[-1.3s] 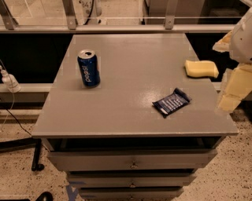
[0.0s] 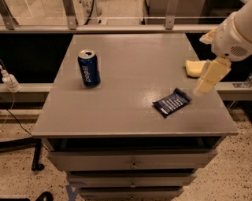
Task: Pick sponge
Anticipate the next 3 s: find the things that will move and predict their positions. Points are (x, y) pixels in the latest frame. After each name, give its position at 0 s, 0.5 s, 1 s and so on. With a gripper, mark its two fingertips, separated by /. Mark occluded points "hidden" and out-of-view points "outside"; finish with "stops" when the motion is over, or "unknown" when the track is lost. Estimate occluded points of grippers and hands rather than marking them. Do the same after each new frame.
yellow sponge: (201, 69) (201, 69) (201, 69) (201, 69) (199, 68) (196, 66) (192, 65)
robot gripper: (197, 94)/(200, 40) (194, 86)/(203, 39) (195, 82)/(207, 44) (194, 80)/(203, 58) (192, 77)/(199, 61) (189, 72)/(195, 59) (186, 68)/(191, 57)

